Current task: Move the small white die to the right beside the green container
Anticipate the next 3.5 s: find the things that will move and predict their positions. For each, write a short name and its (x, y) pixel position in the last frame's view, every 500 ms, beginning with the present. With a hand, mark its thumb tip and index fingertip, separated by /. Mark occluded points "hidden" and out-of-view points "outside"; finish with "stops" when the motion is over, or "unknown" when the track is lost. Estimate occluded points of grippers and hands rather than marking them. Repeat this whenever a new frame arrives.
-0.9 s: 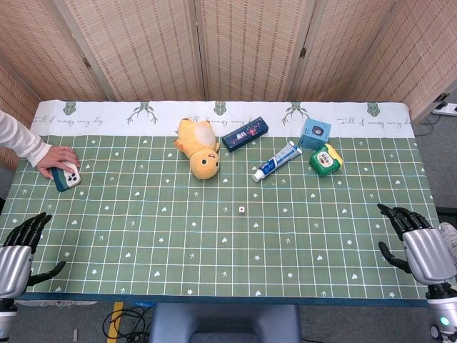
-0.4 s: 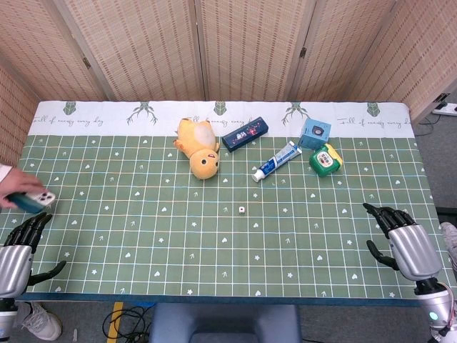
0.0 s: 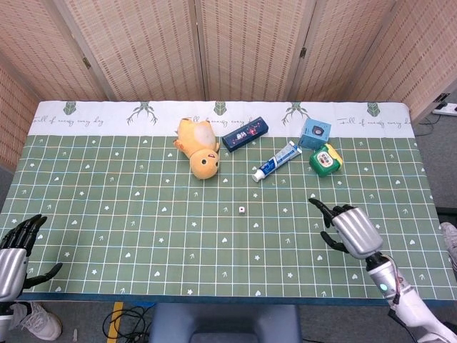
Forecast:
small white die: (242, 210) (242, 210) (242, 210) (242, 210) (243, 208) (265, 194) (316, 194) (321, 194)
left robot hand: (61, 264)/(46, 217) (57, 266)/(41, 219) (54, 268)/(38, 222) (50, 269)/(34, 223) (50, 269)/(34, 223) (54, 269)/(38, 222) (60, 267)/(46, 221) (62, 265)/(49, 219)
right robot hand: (322, 232)/(309, 199) (268, 220)/(261, 208) (249, 217)/(243, 204) (241, 214)/(238, 205) (241, 212)/(240, 204) (264, 198)/(263, 189) (312, 203)/(303, 166) (343, 212)/(336, 177)

